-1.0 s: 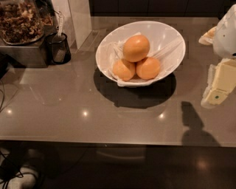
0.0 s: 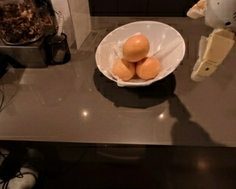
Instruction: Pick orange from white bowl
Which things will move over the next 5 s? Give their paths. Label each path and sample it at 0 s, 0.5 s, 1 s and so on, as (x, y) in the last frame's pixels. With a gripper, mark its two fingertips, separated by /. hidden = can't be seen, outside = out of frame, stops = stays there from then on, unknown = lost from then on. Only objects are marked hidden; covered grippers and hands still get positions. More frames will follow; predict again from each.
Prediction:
robot gripper: (195, 79)/(188, 14) (187, 74)/(179, 12) (167, 63)/(155, 7) (158, 61)/(145, 7) (152, 60)/(140, 9) (148, 60)/(136, 14) (145, 63)/(132, 19) (142, 65)/(129, 23) (140, 68)/(128, 28) (137, 66)/(127, 32) (133, 62)/(127, 38)

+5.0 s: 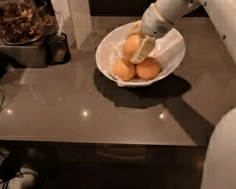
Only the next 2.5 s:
orange: (136, 48) (136, 48) (136, 49) (139, 47) (143, 44) (146, 43)
robot gripper: (133, 62)/(127, 38) (133, 62)/(127, 39) (133, 62)/(128, 40) (136, 61)/(131, 37) (139, 60)/(134, 34) (141, 60)/(136, 31)

